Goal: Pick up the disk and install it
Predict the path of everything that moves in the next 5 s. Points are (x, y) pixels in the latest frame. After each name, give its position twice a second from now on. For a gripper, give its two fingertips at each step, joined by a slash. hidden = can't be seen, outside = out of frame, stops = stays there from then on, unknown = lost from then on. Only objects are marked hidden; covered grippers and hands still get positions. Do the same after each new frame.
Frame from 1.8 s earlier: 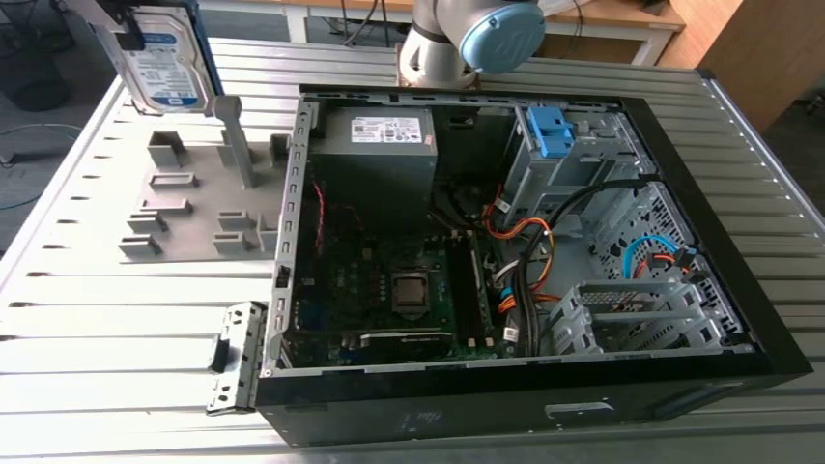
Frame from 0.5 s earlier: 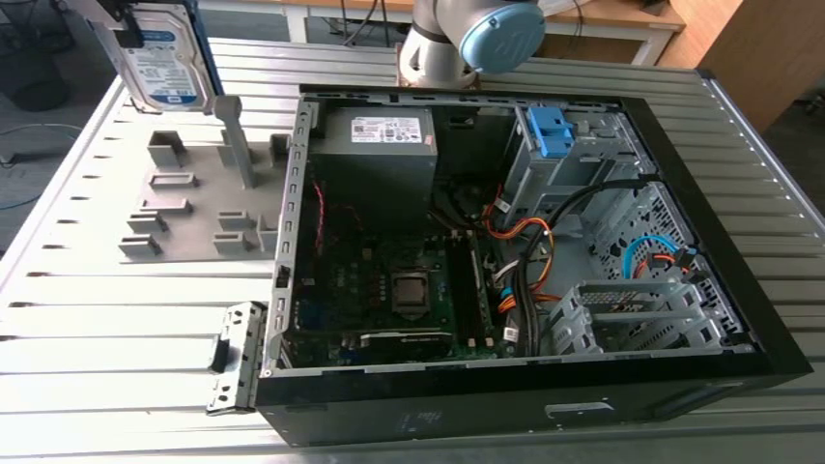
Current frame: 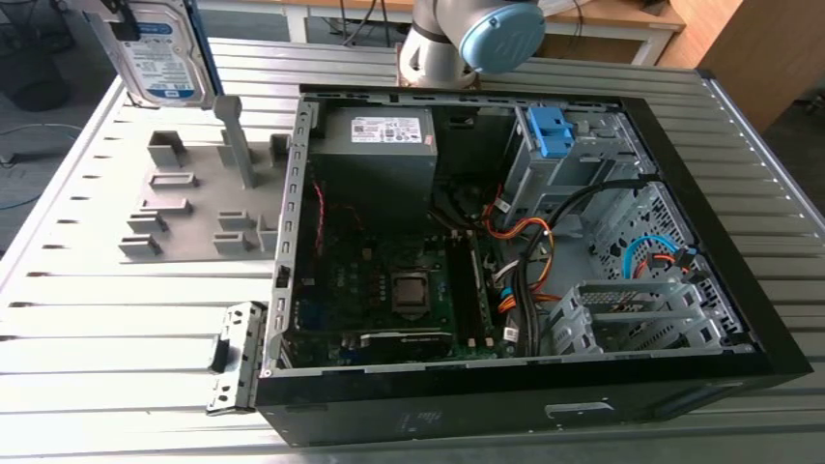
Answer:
hard disk in blue caddy: (159, 52) (159, 52) (159, 51) (159, 50) (157, 49) (156, 47) (155, 44) (154, 42) (154, 39) stops
gripper: (138, 26)/(131, 40) (137, 23)/(129, 36) (136, 22)/(128, 36) (136, 21)/(128, 35) (136, 20)/(127, 34) (135, 18)/(127, 32) (133, 15)/(125, 28) (132, 12)/(124, 25) (130, 8)/(122, 22) stops

